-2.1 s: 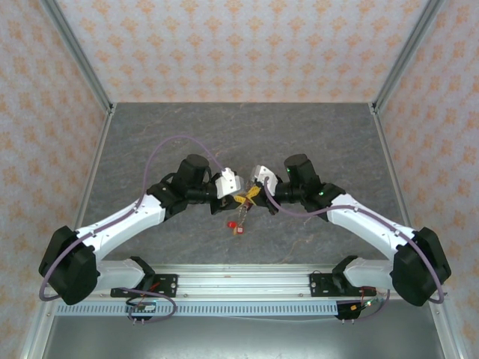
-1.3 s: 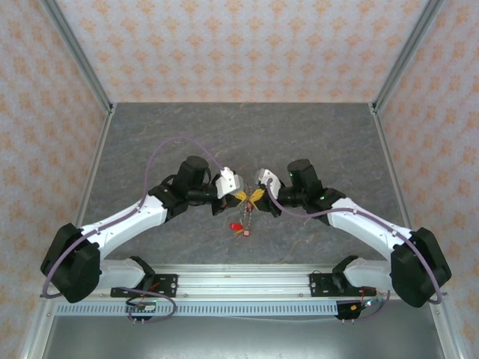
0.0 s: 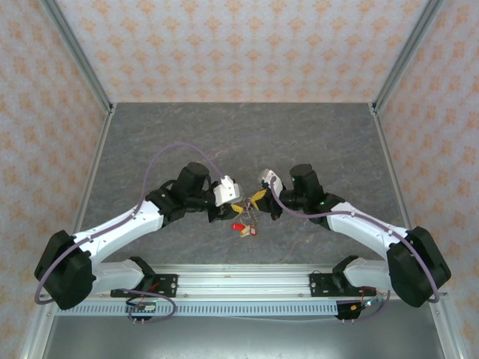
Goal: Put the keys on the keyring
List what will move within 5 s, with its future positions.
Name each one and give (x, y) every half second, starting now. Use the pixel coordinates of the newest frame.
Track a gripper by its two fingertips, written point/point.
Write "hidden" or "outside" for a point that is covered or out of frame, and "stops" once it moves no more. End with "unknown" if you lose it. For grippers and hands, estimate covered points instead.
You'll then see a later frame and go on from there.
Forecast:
solid red tagged key: (238, 226) (239, 225) (240, 224) (242, 222) (245, 220) stops
yellow tagged key: (245, 231) (246, 230) (247, 228) (250, 226) (253, 223) (255, 222) stops
robot's left gripper: (240, 201)/(242, 209) (245, 201)/(247, 212) (245, 200)/(247, 208) (245, 199)/(247, 207) (244, 202)/(244, 202) (244, 201)/(244, 201) stops
robot's right gripper: (252, 200)/(252, 200) (251, 201)/(251, 201) (251, 200)/(251, 200) (250, 200)/(250, 200) (249, 200)/(249, 200) (252, 197)/(252, 197) (253, 195)/(253, 195) (253, 193)/(253, 193) (254, 195)/(256, 188) (251, 201)/(253, 192) (251, 200)/(252, 193)

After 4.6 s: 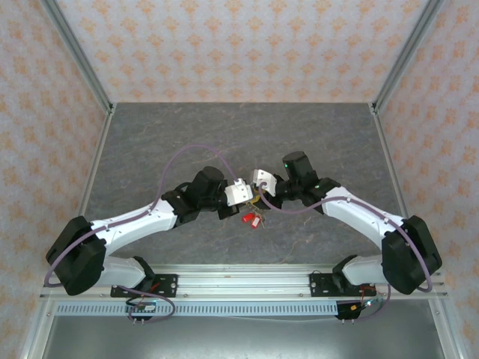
solid red tagged key: (248, 217) (248, 217) (248, 217) (246, 219) (243, 222) stops
yellow tagged key: (257, 220) (257, 220) (256, 220) (255, 225) (253, 230) stops

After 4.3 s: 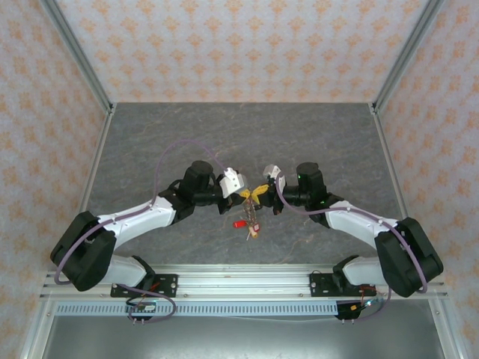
yellow tagged key: (253, 233) (254, 232) (254, 231) (253, 230) (250, 228) (249, 229) (248, 230) (249, 231) (247, 234) stops
red and white tagged key: (250, 203) (251, 203) (252, 203) (250, 202) (246, 201) (244, 203) (251, 203) (260, 206) (271, 211) (275, 212) (275, 212)
robot's left gripper: (249, 193)/(249, 194) (250, 192)/(251, 196) (252, 194)/(252, 194) (251, 193)/(251, 193) (249, 190)/(249, 190) (250, 192)/(250, 192) (250, 193)/(250, 193) (258, 195)/(258, 195) (273, 200)/(274, 208) (228, 154)/(246, 176) (161, 166)/(188, 172)
robot's right gripper: (253, 194)/(253, 194) (254, 196)/(254, 196) (257, 195)/(257, 195) (257, 194)/(257, 193) (253, 192)/(253, 192) (251, 195)/(252, 195) (261, 191)/(268, 188) (277, 186)/(287, 184) (297, 180)/(311, 181) (330, 174)/(351, 180) (318, 173)/(338, 175)

